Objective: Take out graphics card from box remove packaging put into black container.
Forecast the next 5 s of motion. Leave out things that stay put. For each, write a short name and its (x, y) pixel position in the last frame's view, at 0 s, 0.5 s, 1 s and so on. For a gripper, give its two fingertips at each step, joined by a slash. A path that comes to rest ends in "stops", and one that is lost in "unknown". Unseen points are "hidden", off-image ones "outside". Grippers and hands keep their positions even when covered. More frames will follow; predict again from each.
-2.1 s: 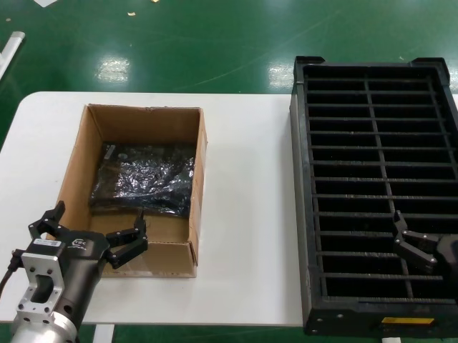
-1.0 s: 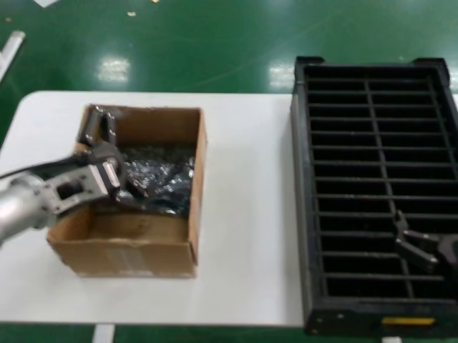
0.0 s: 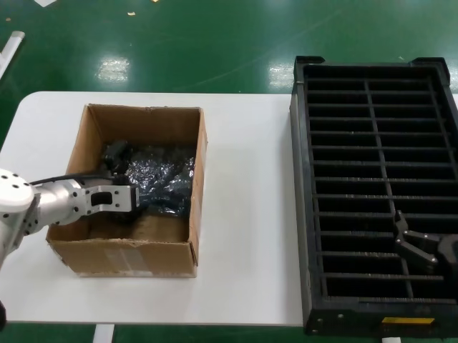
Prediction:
translucent anti-static bag: (145, 179) (145, 179) (145, 179) (146, 178) (147, 170) (150, 151) (161, 162) (171, 172) (177, 179) stops
graphics card with silver bracket: (143, 180) (144, 180) (144, 180) (145, 179) (145, 172) (147, 154) (153, 164) (159, 174) (163, 180) stops
robot's left gripper: (140, 152)/(144, 205) (137, 162)/(139, 198) (137, 168)/(137, 185) (133, 173)/(133, 178) (129, 143)/(129, 147) (116, 109)/(116, 112) (122, 108)/(123, 112) (159, 157)/(160, 161) (162, 161)/(163, 165) stops
robot's right gripper: (396, 215)/outside (396, 215)/outside (396, 215)/outside (396, 215)/outside (396, 215)/outside (396, 215)/outside (396, 215)/outside (396, 215)/outside (384, 202)/outside (334, 151)/(408, 125) (301, 168)/(354, 129)

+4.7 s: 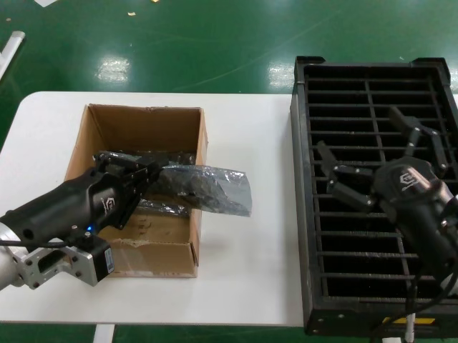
robot's right gripper: (320, 149)/(386, 118) (290, 190)/(329, 151) (264, 241)/(274, 223) (242, 237)/(245, 230) (238, 204)/(240, 201) (227, 189)/(229, 186) (213, 202)/(214, 198) (207, 204)/(209, 200) (206, 206)/(210, 199) (194, 202)/(203, 189) (195, 196)/(200, 189)

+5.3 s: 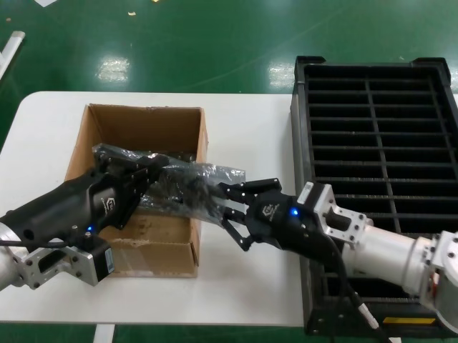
translucent anti-static bag: (172, 184) (173, 184) (179, 176) (184, 166) stops
graphics card with silver bracket: (171, 185) (191, 194) (260, 181) (334, 167) (346, 126) (334, 124) (352, 146) (356, 157) (375, 230) (371, 246) (375, 259)
robot's right gripper: (199, 203)/(204, 196) (225, 215)/(229, 207) (281, 228)/(285, 219) (370, 201)/(376, 192) (383, 157)/(391, 150) (366, 142)/(372, 134) (394, 160)/(397, 151) (394, 165)/(397, 156) (417, 224)/(416, 214) (418, 242)/(416, 232) (418, 251)/(418, 242)

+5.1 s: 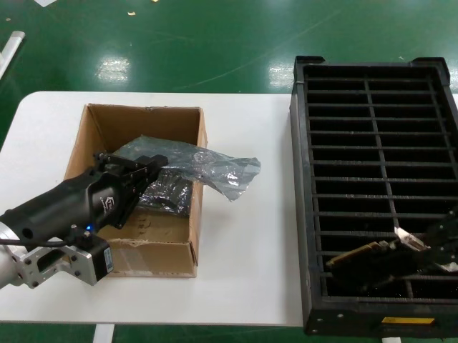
translucent anti-static bag: (185, 165) (185, 165) (185, 165) (185, 165) (185, 165) (185, 165) (185, 165) (185, 165) (189, 160) (211, 133) (233, 106)
graphics card with silver bracket: (378, 264) (394, 268) (400, 269) (398, 269) (388, 272) (379, 275) (376, 272) (363, 276) (352, 279) stops
robot's left gripper: (162, 161)/(163, 165) (162, 161)/(163, 165) (162, 161)/(163, 165) (162, 161)/(163, 165) (162, 161)/(163, 165) (162, 161)/(163, 165) (162, 161)/(163, 165) (162, 161)/(163, 165) (162, 161)/(163, 165) (163, 160)/(164, 164) (222, 103)/(225, 107)
robot's right gripper: (423, 259)/(423, 250) (438, 265)/(437, 255) (441, 262)/(440, 252) (436, 259)/(435, 249) (418, 270)/(416, 260) (411, 277)/(409, 267) (408, 268)/(405, 258) (401, 275)/(395, 252) (381, 230)/(384, 181) (388, 162)/(422, 98) (390, 163)/(428, 94)

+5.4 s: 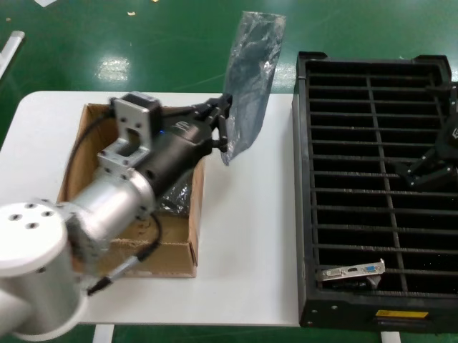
translucent anti-static bag: (251, 84) (263, 108) (252, 142) (257, 183) (260, 187) (261, 199) (244, 210) stops
robot's left gripper: (224, 97)/(228, 98) (241, 117)/(245, 118) (233, 151)/(237, 153) (232, 141)/(245, 146) (193, 71)/(222, 94) (129, 31)/(173, 92) (132, 23)/(200, 86) (122, 39)/(203, 89) (103, 80)/(186, 112) (80, 143)/(160, 160) (64, 200)/(140, 208)
robot's right gripper: (390, 163)/(428, 93) (390, 163)/(428, 93) (390, 163)/(428, 93) (390, 163)/(428, 93) (390, 163)/(428, 93) (383, 164)/(423, 95) (357, 167)/(406, 105) (347, 171)/(406, 119) (353, 179)/(421, 142) (374, 197)/(449, 176) (396, 216)/outside

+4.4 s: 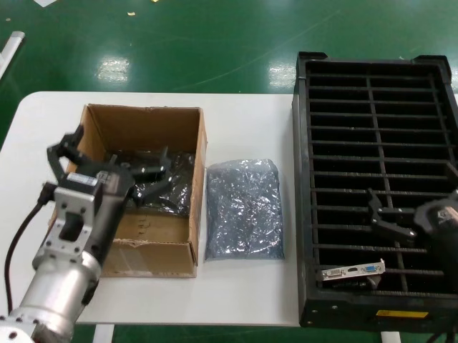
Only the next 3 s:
robot's left gripper: (85, 129)/(166, 149) (65, 197)/(142, 205) stops
robot's right gripper: (368, 192)/(442, 168) (395, 215)/outside stops

